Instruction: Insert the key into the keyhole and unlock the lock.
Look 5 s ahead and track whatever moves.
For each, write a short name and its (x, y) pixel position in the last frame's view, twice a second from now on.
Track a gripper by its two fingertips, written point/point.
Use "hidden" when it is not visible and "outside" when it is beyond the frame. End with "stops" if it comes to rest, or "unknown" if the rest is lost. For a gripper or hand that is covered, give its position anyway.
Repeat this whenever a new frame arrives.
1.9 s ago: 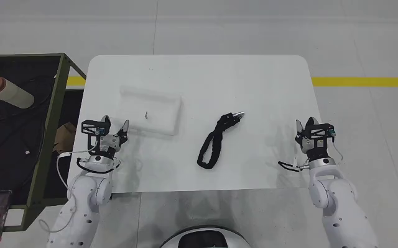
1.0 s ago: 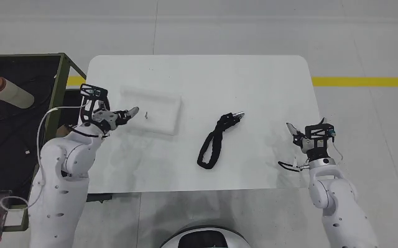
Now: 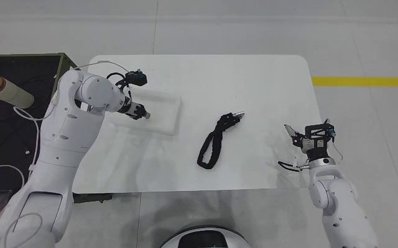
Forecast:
small silver key: (146, 115) (146, 116) (145, 116) (145, 114) (145, 104) (145, 96) stops
robot's left gripper: (140, 113)/(151, 117) (142, 113)/(151, 116) (142, 114)/(149, 117) (141, 113)/(142, 113) (143, 101)/(143, 101) (142, 94)/(142, 94) stops
robot's right gripper: (286, 125)/(327, 121) (286, 125)/(327, 121) (286, 125)/(327, 121) (286, 125)/(327, 121) (286, 125)/(327, 121) (286, 125)/(327, 121) (286, 125)/(327, 121) (286, 125)/(327, 121) (233, 129)/(267, 110) (220, 130)/(252, 114) (212, 128)/(240, 125)

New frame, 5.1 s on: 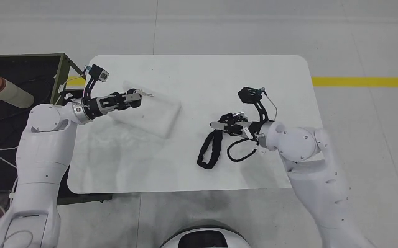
black chain lock with silver cylinder: (218, 137) (218, 137) (218, 137) (218, 137) (218, 137) (218, 137) (219, 138) (220, 138) (226, 145) (232, 153) (234, 155)
robot's right gripper: (211, 125)/(239, 124) (199, 140)/(222, 131) (197, 141)/(220, 135) (195, 108)/(225, 118) (199, 109)/(229, 119) (204, 112)/(231, 121) (209, 112)/(231, 120) (216, 115)/(229, 120) (208, 118)/(209, 119) (226, 138)/(227, 138) (221, 132)/(236, 131)

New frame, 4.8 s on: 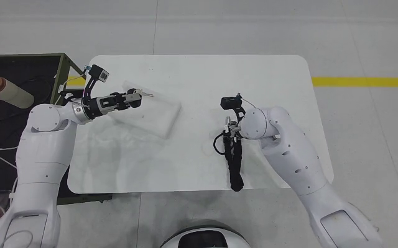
small silver key: (145, 94) (145, 94) (145, 94) (145, 94) (145, 94) (145, 94) (145, 94) (150, 99) (157, 111) (157, 118) (166, 133)
black chain lock with silver cylinder: (234, 156) (234, 154) (232, 151) (224, 142) (215, 125) (224, 128) (212, 129) (200, 136) (190, 147) (193, 153) (195, 156)
robot's left gripper: (141, 95)/(141, 95) (141, 95)/(141, 95) (141, 95)/(141, 95) (141, 95)/(141, 95) (141, 95)/(141, 95) (141, 95)/(141, 95) (141, 95)/(141, 95) (143, 97)/(142, 97) (154, 112)/(154, 112) (154, 119)/(153, 119) (163, 134)/(162, 134)
robot's right gripper: (220, 135)/(236, 134) (222, 130)/(236, 129) (221, 127)/(222, 127) (218, 124)/(218, 124) (210, 114)/(210, 114) (218, 118)/(219, 118) (214, 122)/(215, 121) (200, 129)/(201, 128) (189, 147)/(189, 146) (194, 153)/(194, 152) (195, 155)/(195, 155)

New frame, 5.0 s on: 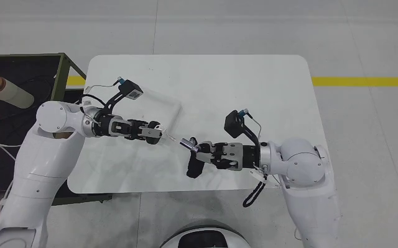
small silver key: (166, 133) (168, 134) (170, 135) (169, 137) (168, 137) (165, 138) (161, 136) (156, 114) (152, 104) (162, 104) (147, 74)
black chain lock with silver cylinder: (195, 156) (195, 157) (194, 157) (194, 157) (193, 158) (192, 158) (197, 156) (203, 157) (211, 153) (214, 148) (218, 154)
robot's left gripper: (163, 134)/(162, 134) (165, 132)/(165, 132) (167, 136)/(167, 136) (167, 138)/(167, 138) (167, 139)/(167, 139) (166, 141)/(166, 141) (161, 136)/(161, 136) (159, 119)/(159, 119) (155, 108)/(155, 108) (168, 107)/(168, 108) (155, 81)/(155, 82)
robot's right gripper: (195, 155)/(195, 155) (195, 156)/(195, 155) (194, 156)/(194, 155) (193, 156)/(193, 156) (192, 157)/(192, 157) (190, 157)/(190, 156) (198, 152)/(198, 151) (204, 155)/(204, 154) (211, 150)/(211, 150) (214, 143)/(214, 143) (222, 147)/(222, 146)

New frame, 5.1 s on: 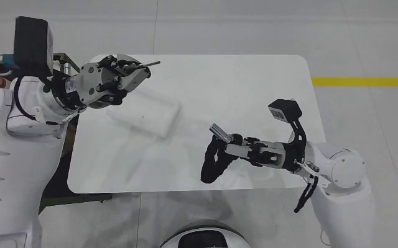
small silver key: (143, 66) (150, 68) (159, 84) (162, 99) (152, 115) (157, 127) (165, 138) (172, 149) (175, 155) (175, 157) (174, 159)
black chain lock with silver cylinder: (219, 155) (225, 141) (230, 151) (231, 147) (233, 153) (227, 160) (218, 168) (211, 174) (208, 174) (206, 175) (204, 176)
robot's left gripper: (149, 69)/(149, 70) (156, 70)/(156, 71) (162, 82)/(163, 83) (165, 98)/(165, 99) (152, 115)/(153, 115) (163, 129)/(163, 129) (168, 132)/(168, 132) (176, 147)/(176, 147) (177, 152)/(177, 152) (177, 155)/(177, 155) (177, 157)/(177, 157)
robot's right gripper: (223, 148)/(223, 148) (226, 140)/(226, 140) (233, 145)/(233, 145) (236, 143)/(236, 143) (237, 151)/(237, 150) (222, 169)/(222, 169) (216, 171)/(216, 171) (209, 172)/(209, 171) (207, 175)/(207, 175) (204, 178)/(204, 178) (202, 178)/(203, 178)

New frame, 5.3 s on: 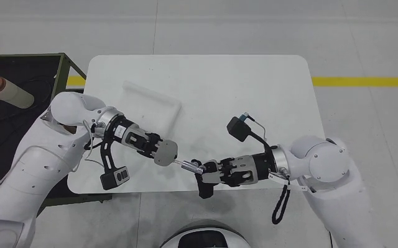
small silver key: (174, 161) (176, 157) (178, 153) (182, 143) (189, 127) (191, 116) (191, 110) (185, 115) (180, 126) (176, 136) (175, 140)
black chain lock with silver cylinder: (203, 177) (204, 174) (206, 172) (208, 164) (211, 150) (211, 142) (210, 139) (205, 144) (203, 151) (202, 158) (200, 162)
robot's left gripper: (177, 158)/(177, 158) (179, 161)/(179, 161) (150, 134)/(166, 140) (134, 115)/(161, 139) (113, 46)/(136, 109) (117, 48)/(132, 105) (155, 80)/(141, 80) (165, 110)/(149, 104) (171, 131)/(161, 128) (173, 139)/(168, 138) (175, 146)/(175, 146)
robot's right gripper: (201, 179)/(201, 178) (198, 179)/(198, 179) (203, 174)/(203, 174) (209, 165)/(210, 165) (211, 142)/(211, 142) (212, 143)/(212, 143) (209, 135)/(209, 135) (205, 154)/(205, 154) (198, 161)/(198, 161) stops

